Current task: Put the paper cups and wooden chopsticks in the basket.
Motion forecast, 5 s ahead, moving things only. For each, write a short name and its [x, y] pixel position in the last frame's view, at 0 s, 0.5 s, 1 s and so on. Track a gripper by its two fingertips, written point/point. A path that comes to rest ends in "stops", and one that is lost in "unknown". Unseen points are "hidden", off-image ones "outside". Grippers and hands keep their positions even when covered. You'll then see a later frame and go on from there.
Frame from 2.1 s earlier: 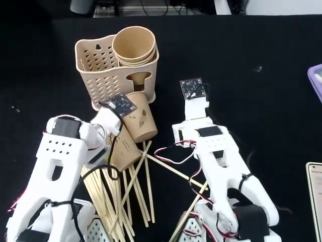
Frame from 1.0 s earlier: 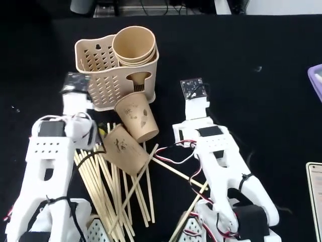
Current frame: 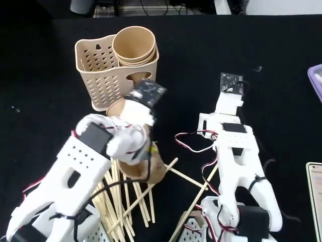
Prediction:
paper cup with calligraphy: [142, 162] [142, 163] [142, 163] [130, 171] [128, 169] [128, 171] [135, 180] [136, 183] [128, 184] [117, 184] [97, 173]
wooden chopstick: [142, 196] [143, 196] [143, 196] [143, 196] [143, 196] [143, 196] [147, 201] [148, 203] [148, 203] [148, 202] [148, 198]
wooden chopstick: [148, 179] [148, 179] [148, 179] [148, 179] [149, 179] [150, 179] [156, 178] [158, 177] [159, 177] stops
bundle of wooden chopsticks: [109, 192] [109, 192] [109, 192] [109, 192] [109, 192] [109, 192] [109, 192] [109, 192] [105, 191] [101, 190] [98, 189]
left gripper: [138, 145]/[153, 150] [139, 146]/[153, 151] [140, 146]/[153, 152] [137, 146]/[153, 152] [114, 138]/[129, 142] [102, 143]/[117, 146] [119, 160]/[132, 164] [123, 165]/[136, 170] [119, 164]/[131, 168] [114, 163]/[126, 165] [109, 156]/[120, 158]

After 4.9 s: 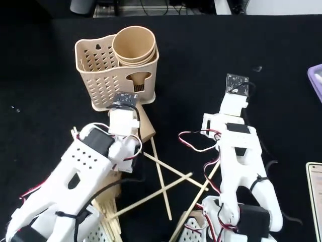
paper cup with calligraphy: [99, 176] [85, 153] [76, 134] [76, 140] [67, 139] [35, 105] [68, 51] [102, 26] [127, 40] [133, 49] [134, 51]
left gripper: [111, 158]/[122, 160] [96, 141]/[108, 143] [82, 133]/[95, 137] [83, 139]/[96, 142] [74, 139]/[91, 144] [46, 105]/[68, 109] [71, 53]/[93, 54] [105, 27]/[125, 27] [132, 37]/[154, 40] [129, 43]/[159, 45] [119, 76]/[145, 82]

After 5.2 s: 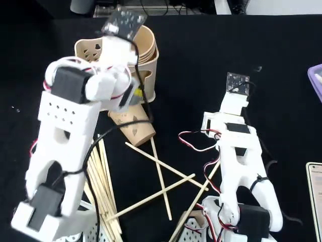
paper cup with leaf print: [132, 121] [132, 121] [132, 121] [131, 122] [129, 122] [131, 120] [127, 122] [115, 127] [112, 129] [104, 132] [98, 134]
left gripper: [116, 87]/[140, 94] [104, 113]/[127, 118] [90, 120]/[115, 122] [50, 124]/[79, 119] [41, 133]/[69, 124] [42, 134]/[70, 126] [43, 135]/[70, 127] [43, 135]/[70, 127] [43, 135]/[70, 127] [42, 135]/[70, 127] [38, 133]/[66, 125]
right gripper: [224, 130]/[231, 131] [222, 129]/[229, 130] [215, 128]/[222, 128] [170, 137]/[179, 134] [138, 144]/[151, 138] [132, 135]/[149, 127] [130, 121]/[146, 115] [113, 134]/[128, 127] [122, 121]/[140, 115] [118, 129]/[134, 121] [111, 133]/[127, 124]

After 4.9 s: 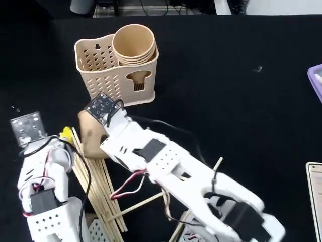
paper cup with leaf print: [95, 134] [112, 135] [112, 135] [108, 140] [105, 148] [107, 151] [108, 151] [108, 151] [109, 151] [115, 158] [113, 158]
wooden chopstick: [164, 171] [166, 172] [166, 172] [166, 172] [166, 172] [166, 172] [168, 172] [168, 172] [168, 172] [173, 174] [173, 174]
left gripper: [40, 135]/[67, 128] [31, 124]/[58, 116] [52, 133]/[76, 129] [53, 139]/[78, 134] [51, 142]/[77, 136] [51, 142]/[77, 135] [58, 128]/[85, 126] [86, 124]/[100, 129] [89, 137]/[101, 141] [101, 150]/[112, 153] [99, 135]/[110, 139]
right gripper: [103, 136]/[119, 127] [141, 119]/[160, 111] [136, 108]/[155, 102] [123, 112]/[141, 106] [118, 126]/[134, 117] [107, 132]/[124, 125] [151, 120]/[169, 112] [174, 128]/[190, 123] stops

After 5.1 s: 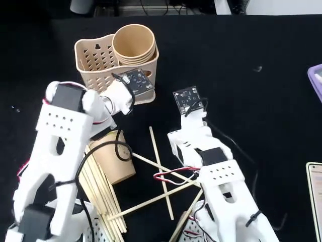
paper cup with leaf print: [113, 157] [113, 157] [116, 160] [121, 156] [128, 130] [120, 136] [113, 141] [107, 136] [85, 110] [81, 62] [105, 32]
wooden chopstick: [173, 173] [172, 173] [172, 173] [175, 170] [178, 154] stops
left gripper: [98, 130]/[110, 135] [91, 143]/[103, 148] [97, 156]/[107, 159] [105, 148]/[114, 150] [113, 134]/[122, 140] [111, 146]/[121, 151] [111, 152]/[122, 157] [113, 139]/[125, 144] [98, 124]/[111, 129] [92, 85]/[107, 90] [114, 51]/[128, 56]

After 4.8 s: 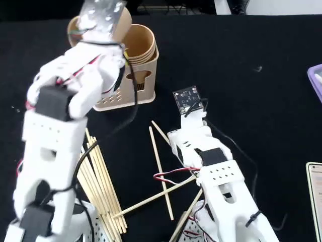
paper cup with leaf print: [100, 29] [113, 35] [121, 41] [129, 43] [133, 48] stops
wooden chopstick: [178, 154] [178, 154] [178, 154] [178, 154] [178, 154] [178, 154] [178, 154] [178, 154] [173, 159] [167, 166] [165, 160]
wooden chopstick: [161, 173] [161, 173] [161, 173] [161, 173] [161, 173] [161, 173] [161, 173] [161, 173] [164, 173] [164, 172] [163, 165]
wooden chopstick: [195, 201] [195, 201] [195, 201] [195, 201] [195, 201] [195, 201] [195, 201] [195, 201] [195, 202] [199, 206] [200, 207]
left gripper: [110, 49]/[125, 53] [120, 54]/[132, 60] [128, 56]/[141, 64] [131, 34]/[146, 38] [129, 20]/[152, 21] [112, 34]/[136, 36] [71, 71]/[96, 73] [69, 113]/[95, 115] [58, 130]/[82, 129] [49, 132]/[74, 128] [47, 134]/[72, 127]
right gripper: [174, 128]/[190, 123] [174, 128]/[190, 123] [174, 128]/[190, 123] [174, 129]/[190, 123] [174, 129]/[190, 124] [174, 130]/[190, 125] [162, 150]/[178, 142] [155, 159]/[171, 149] [156, 157]/[166, 150] [154, 155]/[159, 151] [154, 151]/[159, 148]

